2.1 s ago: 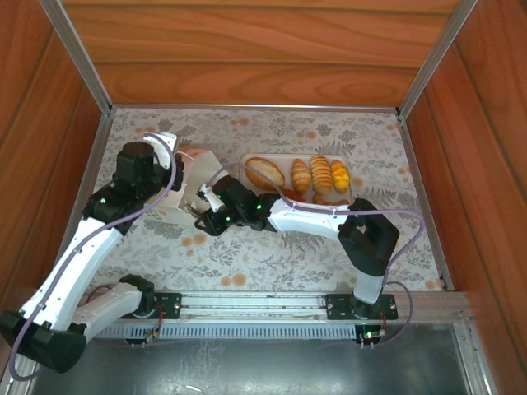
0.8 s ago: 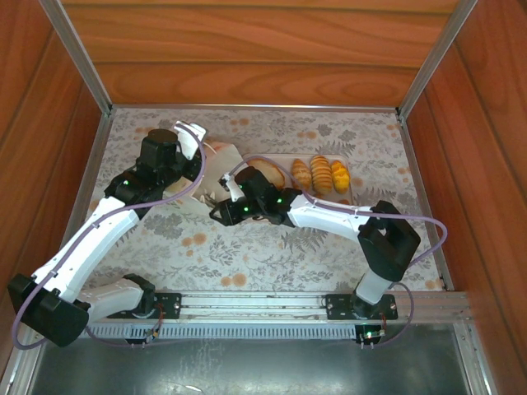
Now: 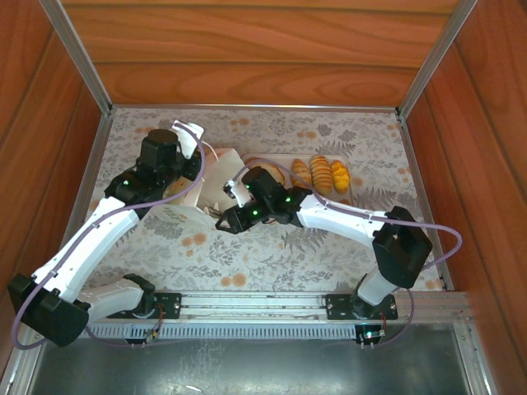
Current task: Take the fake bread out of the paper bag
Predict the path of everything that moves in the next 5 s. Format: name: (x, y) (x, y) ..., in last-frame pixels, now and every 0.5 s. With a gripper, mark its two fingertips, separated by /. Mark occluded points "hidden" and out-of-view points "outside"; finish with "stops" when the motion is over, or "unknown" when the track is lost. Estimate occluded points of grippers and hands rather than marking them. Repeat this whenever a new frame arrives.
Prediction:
paper bag: (198, 186) (198, 187) (194, 189) (196, 194) (197, 197) (194, 197) (192, 196) (193, 192) (198, 187) (203, 181) (205, 176)
serving tongs: (216, 214) (219, 211) (226, 220) (228, 210) (227, 204) (211, 210) (196, 216) (197, 216) (203, 212) (210, 208) (213, 202)
robot's left gripper: (196, 145)/(196, 145) (196, 153)/(196, 153) (185, 151)/(185, 151) (198, 159)/(198, 159) (198, 166)/(198, 166) (185, 173)/(185, 173) (186, 174)/(186, 174) (184, 173)/(184, 173) (188, 172)/(188, 172) (188, 168)/(188, 168) (189, 164)/(189, 164)
robot's right gripper: (217, 227)/(226, 222) (220, 223)/(228, 222) (228, 234)/(235, 230) (226, 219)/(234, 216) (227, 213)/(235, 208) (198, 239)/(205, 231) (192, 234)/(201, 225) (199, 229)/(210, 223) (205, 222)/(218, 218) (214, 215)/(225, 214) (217, 214)/(229, 211)

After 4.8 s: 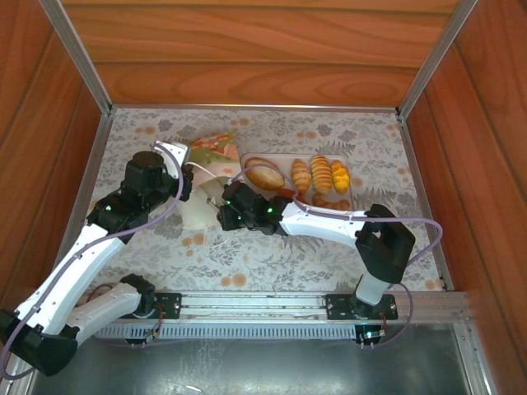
paper bag: (206, 178) (204, 175) (202, 171) (198, 169) (187, 170) (176, 171) (165, 171) (171, 179) (179, 183) (177, 181) (170, 180)
serving tongs: (214, 205) (212, 197) (209, 189) (205, 183) (195, 182) (185, 181) (176, 183) (183, 193) (203, 193) (205, 191) (197, 192)
robot's left gripper: (190, 166)/(190, 166) (175, 160)/(175, 160) (181, 162)/(181, 162) (190, 163)/(190, 163) (194, 165)/(194, 165) (196, 165)/(196, 165) (199, 166)/(199, 166) (189, 164)/(189, 164) stops
robot's right gripper: (219, 216)/(231, 214) (211, 213)/(221, 209) (215, 208)/(226, 204) (211, 191)/(222, 191) (195, 188)/(204, 190) (186, 191)/(195, 192) (180, 193)/(189, 194) (187, 199)/(193, 199) (204, 201)/(210, 201) (206, 200)/(216, 199) (200, 205)/(210, 205)

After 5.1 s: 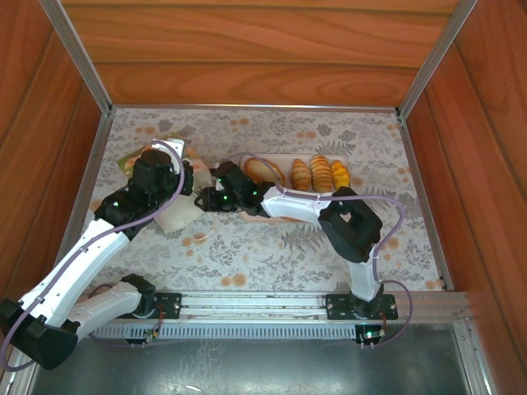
paper bag: (168, 180) (166, 179) (163, 177) (163, 180) (158, 178) (155, 176) stops
golden striped croissant: hidden hidden hidden hidden (174, 207) (182, 205) (219, 200) (245, 197) (254, 194) (263, 192) (264, 194)
serving tongs: (194, 193) (186, 191) (176, 183) (185, 188) (201, 203) (215, 207) (248, 204) (270, 203) (275, 202) stops
robot's left gripper: (188, 163)/(188, 163) (191, 163)/(191, 163) (195, 162)/(195, 162) (183, 158)/(183, 158) (175, 157)/(175, 157) (176, 157)/(176, 157) (171, 154)/(171, 154) (161, 151)/(161, 151) (158, 150)/(158, 150) stops
robot's right gripper: (196, 203)/(206, 204) (188, 198)/(199, 201) (181, 192)/(188, 196) (188, 196)/(194, 198) (205, 213)/(210, 212) (218, 216)/(223, 213) (256, 219)/(261, 214) (290, 212)/(296, 207) stops

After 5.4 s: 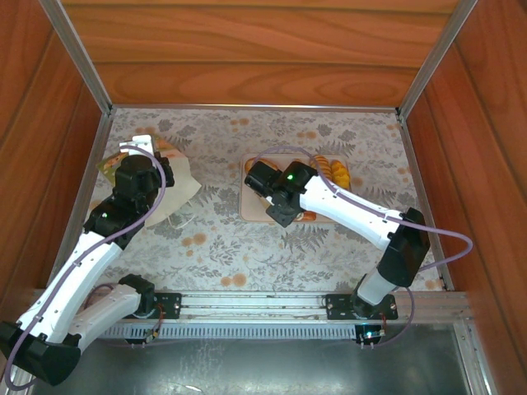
golden striped croissant: (265, 197) (259, 202) (258, 204) (257, 206) (261, 205) stops
serving tongs: (278, 203) (273, 207) (274, 207) (275, 208) (278, 209) (280, 208) (279, 208) (278, 208) (277, 207) (283, 202) (306, 187)
robot's right gripper: (286, 213)/(293, 205) (277, 221)/(286, 212) (276, 216)/(286, 206) (276, 216)/(287, 207) (279, 219)/(288, 213) (279, 215)/(289, 210) (276, 216)/(287, 209) (277, 216)/(288, 208) (276, 216)/(288, 209) (281, 212)/(293, 205) (295, 193)/(307, 189)

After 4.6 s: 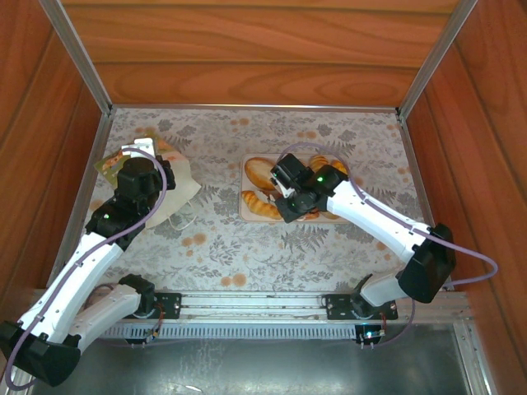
paper bag: (151, 177) (152, 177) (154, 177) (155, 177) (156, 178) (157, 178) (157, 178) (157, 178) (157, 178) (165, 175) (188, 155)
serving tongs: (284, 201) (311, 184) (345, 171) (373, 168) (372, 172) (370, 172) stops
robot's left gripper: (159, 157)/(159, 157) (161, 156)/(161, 156) (162, 154)/(162, 154) (164, 153)/(164, 153) (165, 153)/(165, 153) (164, 153)/(164, 153) (163, 152)/(163, 152) (164, 153)/(164, 153) (164, 152)/(164, 152) (165, 135)/(165, 135) (181, 106)/(181, 106)
robot's right gripper: (283, 212)/(295, 206) (303, 188)/(315, 185) (340, 178)/(352, 181) (370, 179)/(381, 185) (368, 185)/(380, 187) (364, 185)/(378, 187) (364, 187)/(379, 188) (365, 188)/(381, 190) (364, 186)/(387, 189) (350, 156)/(367, 163) (340, 168)/(354, 176)

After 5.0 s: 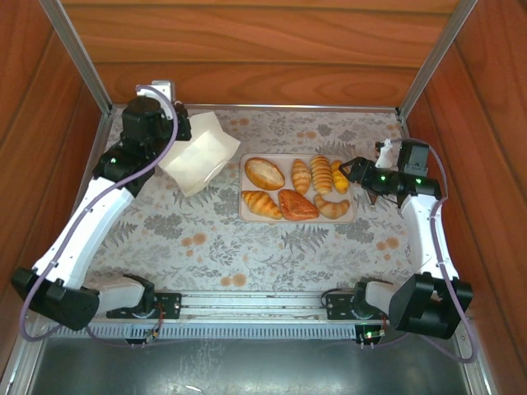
paper bag: (188, 155) (199, 146) (210, 138) (222, 131) (225, 138) (214, 144) (210, 146) (204, 149) stops
robot's left gripper: (181, 106)/(181, 106) (196, 92)/(196, 92) (200, 77)/(200, 77) (216, 76)/(216, 76) (206, 95)/(206, 95) (176, 106)/(176, 106) (163, 122)/(165, 121) (153, 131)/(155, 131) (141, 144)/(166, 136) (124, 155)/(157, 148) (127, 184)/(158, 176)
robot's right gripper: (340, 168)/(354, 176) (342, 170)/(357, 179) (341, 175)/(357, 185) (341, 180)/(357, 190) (341, 182)/(357, 192) (341, 183)/(357, 192) (341, 183)/(357, 193) (342, 182)/(358, 192) (345, 179)/(362, 188) (360, 171)/(383, 179) (364, 187)/(388, 192)

